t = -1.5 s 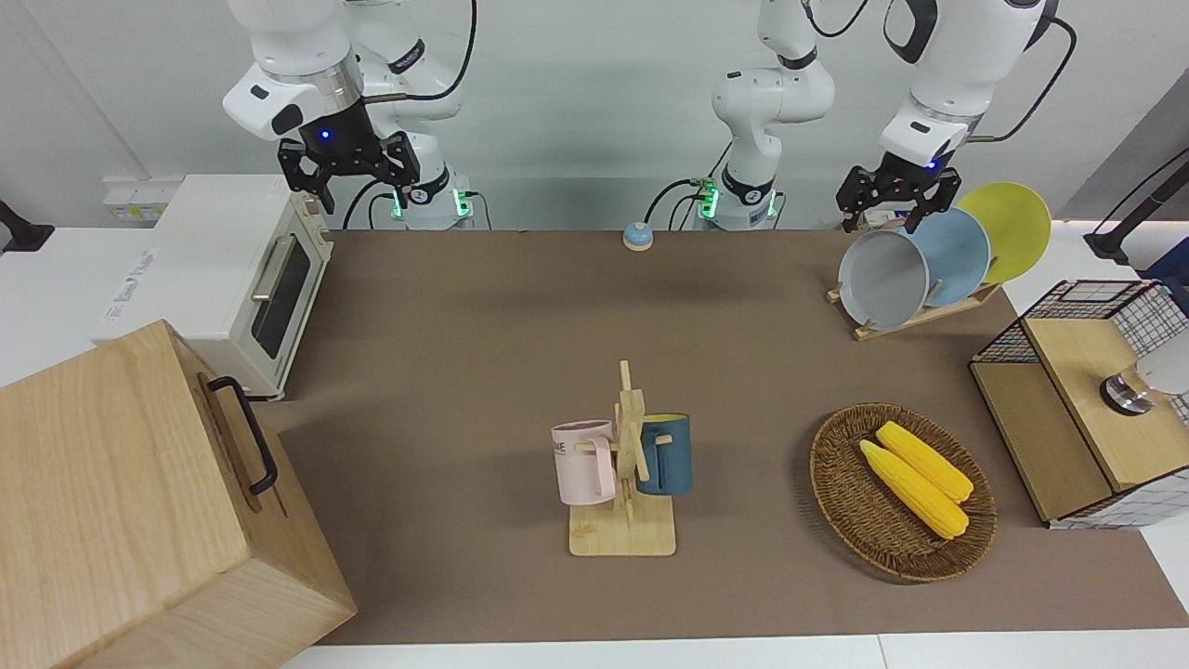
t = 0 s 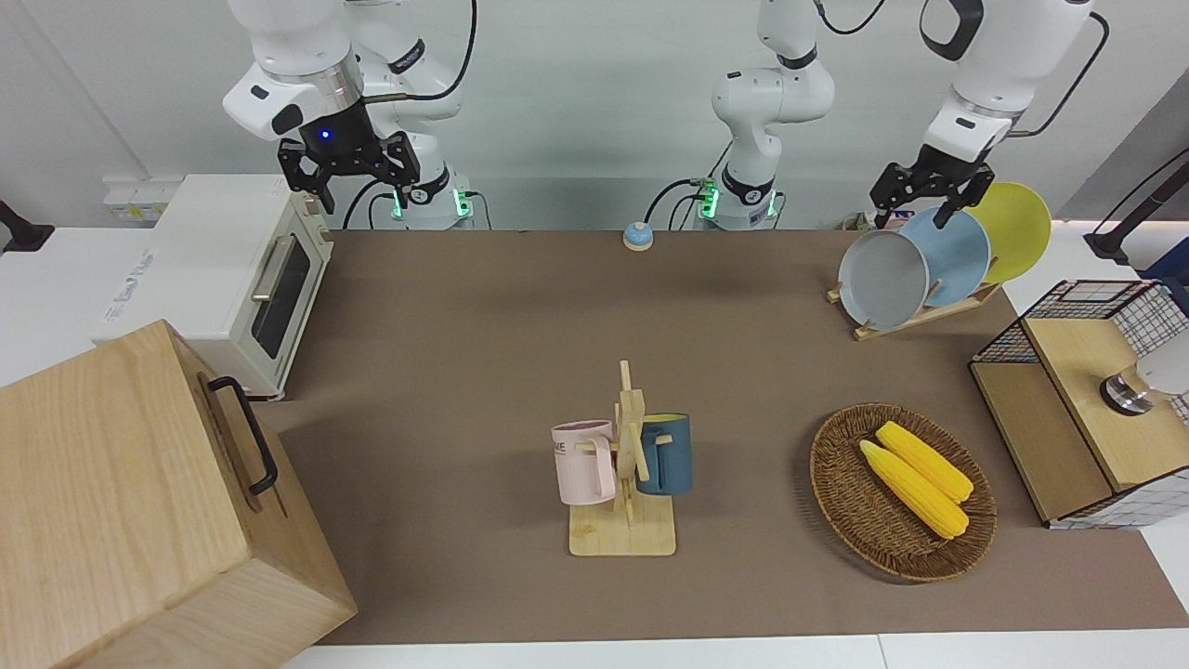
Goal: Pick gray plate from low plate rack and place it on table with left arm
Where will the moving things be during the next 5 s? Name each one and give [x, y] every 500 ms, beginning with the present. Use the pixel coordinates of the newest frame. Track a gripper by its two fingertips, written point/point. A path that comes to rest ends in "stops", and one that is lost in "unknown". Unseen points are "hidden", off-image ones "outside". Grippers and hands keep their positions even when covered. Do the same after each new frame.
gray plate: [882, 279] [882, 279] [882, 279] [882, 279] [882, 279] [882, 279] [882, 279] [881, 279] [887, 268] [898, 248] [877, 237]
robot's left gripper: [885, 225]/[939, 224] [927, 215]/[978, 212] [917, 218]/[968, 215] [898, 239]/[948, 236] [884, 257]/[933, 254] [875, 265]/[923, 263] [882, 269]/[909, 267] [895, 269]/[900, 269] [899, 263]/[904, 263] [914, 240]/[920, 239] [902, 224]/[908, 224]

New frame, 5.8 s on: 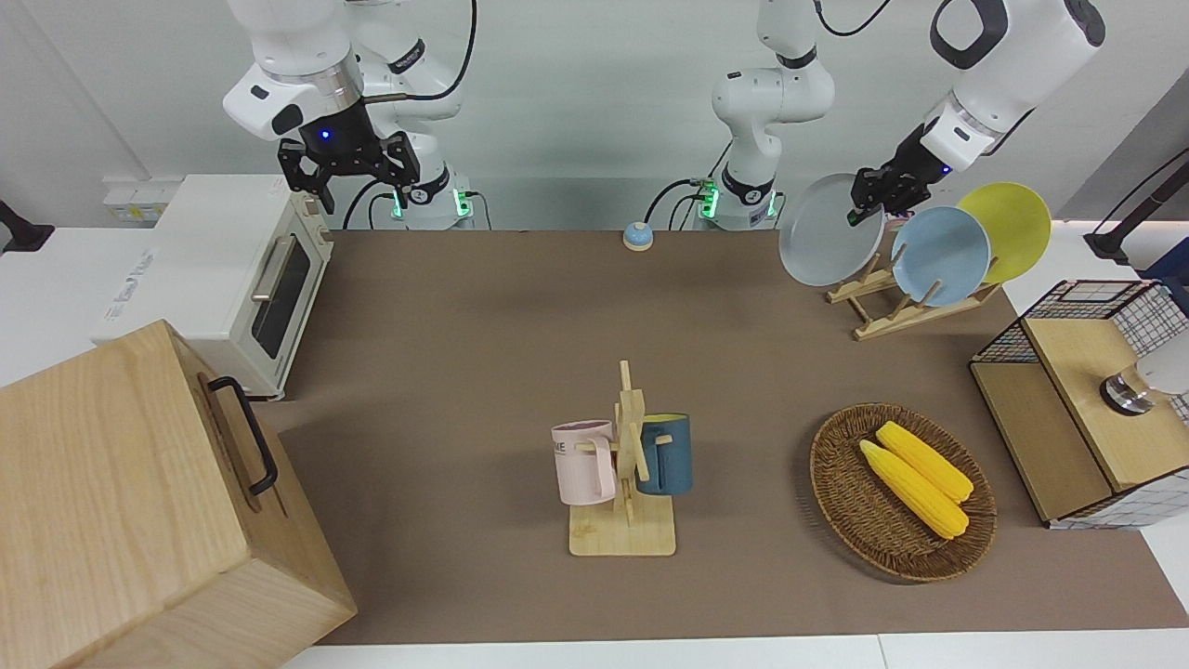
gray plate: [830, 230] [797, 237] [770, 257] [758, 271] [752, 283] [750, 290] [752, 293] [760, 299] [760, 306] stops
robot's left gripper: [843, 223]/[847, 223] [808, 234]/[812, 235] [788, 255]/[792, 257] [776, 270]/[779, 271] [773, 281]/[777, 283] [767, 289]/[770, 291] [764, 287]/[778, 297] [775, 284]/[806, 304] [796, 285]/[832, 303] [829, 269]/[875, 279] [877, 215]/[934, 221]

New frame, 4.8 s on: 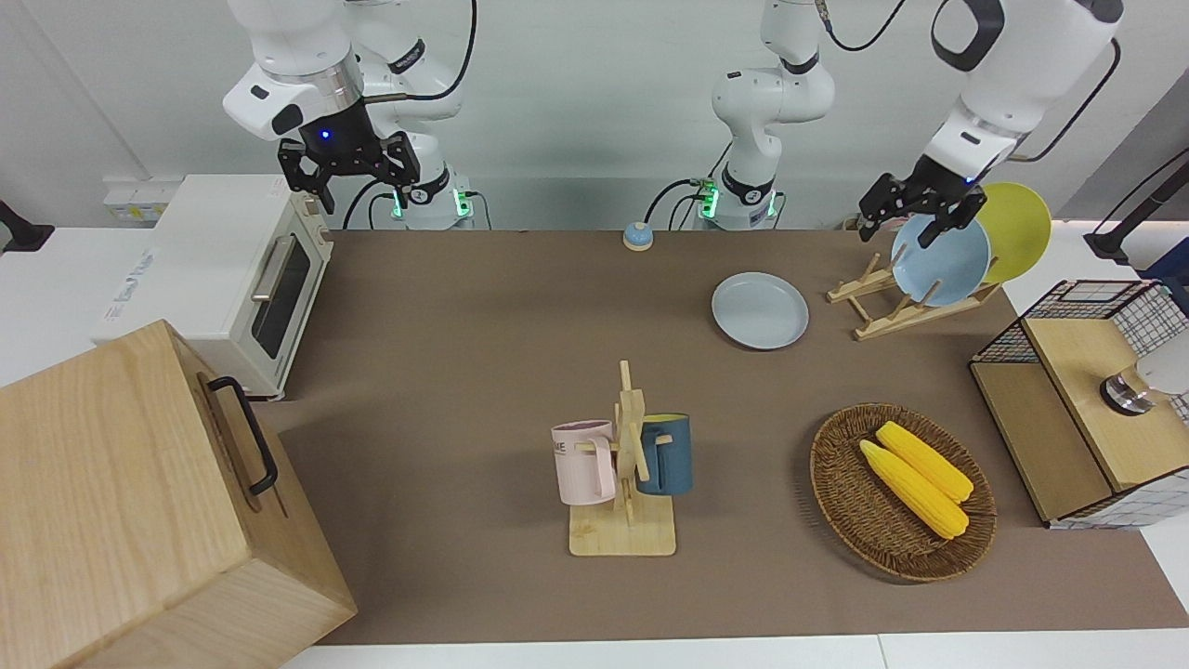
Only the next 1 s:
robot's left gripper: [858, 247]/[911, 252] [882, 201]/[940, 206] [863, 231]/[923, 235]

